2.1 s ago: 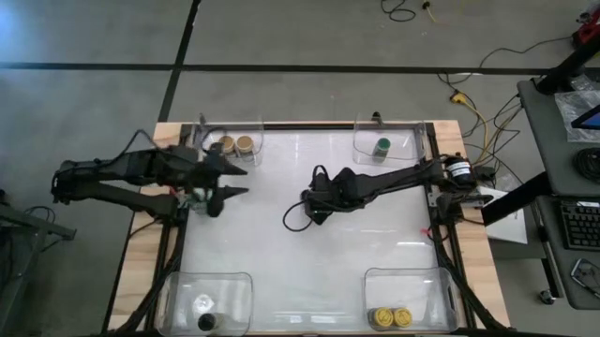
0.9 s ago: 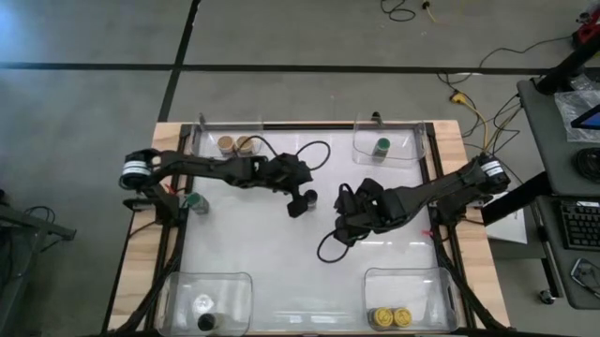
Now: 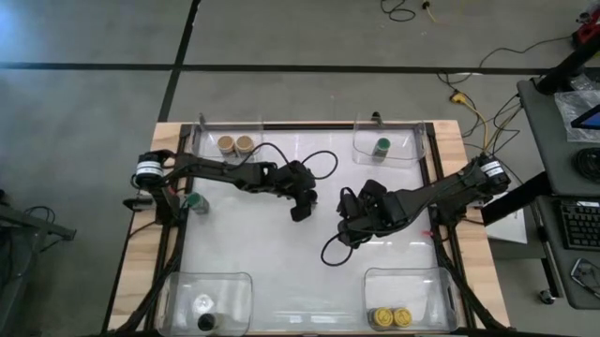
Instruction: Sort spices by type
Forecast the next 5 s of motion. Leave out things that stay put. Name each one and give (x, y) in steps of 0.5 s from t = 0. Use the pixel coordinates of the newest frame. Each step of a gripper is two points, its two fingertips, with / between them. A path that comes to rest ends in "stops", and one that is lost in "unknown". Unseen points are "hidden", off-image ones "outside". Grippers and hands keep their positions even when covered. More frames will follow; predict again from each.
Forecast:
black-lidded spice jar: (310, 199) (310, 199) (299, 216) (265, 243) (237, 283) (227, 309) (228, 317) (227, 318) stops
robot's left gripper: (313, 186)/(316, 203) (312, 193)/(313, 204) (301, 207)/(302, 219) (266, 230)/(265, 244) (238, 275)/(236, 291) (231, 305)/(228, 322) (232, 313)/(231, 329) (229, 311)/(229, 327) (228, 313)/(227, 329) stops
robot's right gripper: (345, 219)/(354, 201) (346, 218)/(354, 202) (348, 223)/(355, 208) (325, 231)/(332, 216) (298, 258)/(304, 242) (291, 283)/(297, 266) (306, 302)/(311, 284) (317, 319)/(322, 301) stops

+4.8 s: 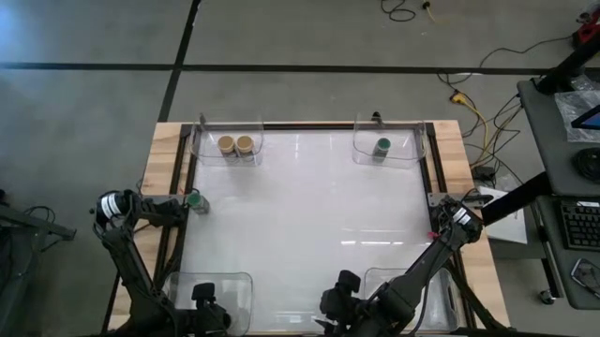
robot's left gripper: (225, 313)/(224, 332) (224, 316)/(223, 330) (221, 317)/(218, 333) (220, 318)/(216, 335) (215, 318)/outside (210, 264)/(211, 285) (201, 217)/(203, 237) (200, 189)/(202, 211) (200, 184)/(199, 205) (199, 188)/(197, 208) (199, 193)/(197, 209)

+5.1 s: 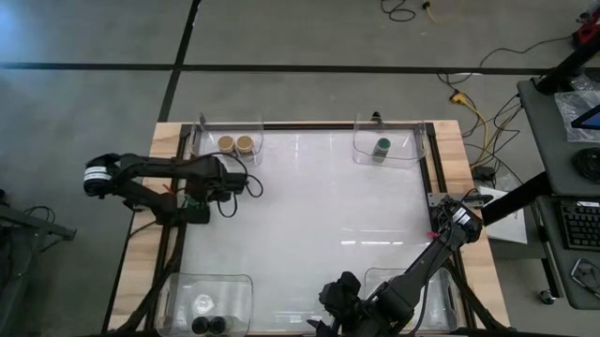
green-lidded spice jar: (198, 203) hidden (248, 219) hidden hidden hidden hidden hidden hidden (277, 210) (283, 209)
robot's left gripper: (199, 194)/(197, 209) (201, 198)/(201, 208) (234, 207)/(229, 218) (266, 205)/(259, 214) (275, 206)/(266, 212) (273, 210)/(263, 217) (276, 210)/(264, 220) (283, 201)/(272, 216) (258, 197)/(260, 218) (255, 197)/(263, 213) (268, 183)/(276, 199)
robot's right gripper: (308, 320)/(320, 296) (308, 317)/(319, 295) (322, 269)/(333, 250) (356, 218)/(368, 196) (382, 191)/(392, 170) (370, 187)/(382, 165) (361, 194)/(375, 171) (359, 194)/(373, 170) stops

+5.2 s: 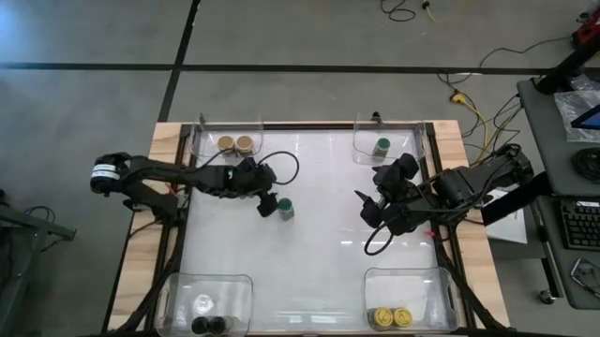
green-lidded spice jar: (286, 209) (295, 208) (305, 207) (315, 209) (321, 211) (321, 211) (321, 211) (321, 211) (321, 211) (323, 207) hidden
robot's left gripper: (269, 178)/(277, 194) (271, 190)/(277, 207) (293, 186)/(299, 203) (305, 186)/(309, 203) (281, 189)/(289, 205) (270, 217)/(279, 232) (260, 237)/(271, 252) (264, 241)/(274, 256) (265, 240)/(275, 256) (276, 236)/(286, 251) (284, 230)/(293, 246)
robot's right gripper: (356, 191)/(371, 170) (356, 190)/(372, 169) (356, 192)/(371, 171) (355, 209)/(366, 186) (346, 239)/(341, 215) (334, 227)/(321, 207) (330, 218)/(314, 203) (332, 214)/(315, 201) (329, 214)/(318, 205) (329, 210)/(323, 201) (370, 170)/(370, 158)

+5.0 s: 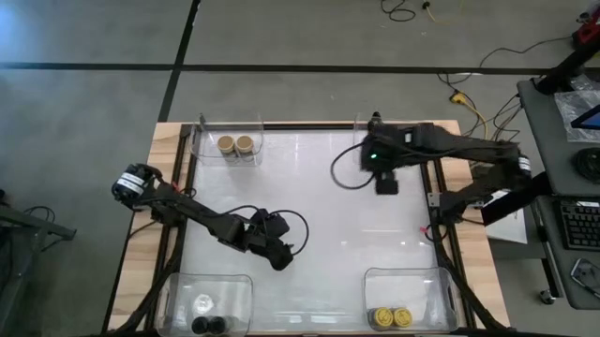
robot's right gripper: (370, 170)/(370, 158) (400, 152)/(401, 140) (402, 153)/(403, 143) (398, 154)/(400, 144) (395, 157)/(397, 147) (393, 155)/(394, 146) (393, 157)/(394, 145) (394, 153)/(396, 139) (402, 162)/(406, 149) (406, 166)/(416, 164) (406, 166)/(416, 163)

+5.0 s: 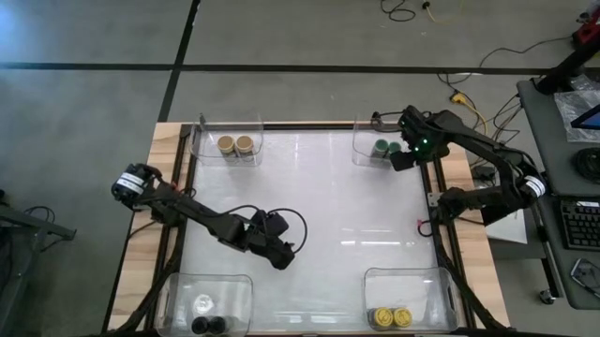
robot's left gripper: (284, 231)/(294, 244) (284, 232)/(294, 246) (285, 229)/(293, 244) (276, 201)/(276, 220) (284, 195)/(287, 215) (259, 186)/(262, 204) (242, 184)/(244, 200) (235, 191)/(234, 210) (240, 206)/(235, 224) stops
robot's right gripper: (406, 166)/(416, 163) (408, 160)/(418, 156) (384, 155)/(391, 151) (356, 202)/(357, 198) (353, 213)/(353, 211) (366, 210)/(365, 206) (376, 207)/(375, 202) (379, 208)/(378, 204) stops

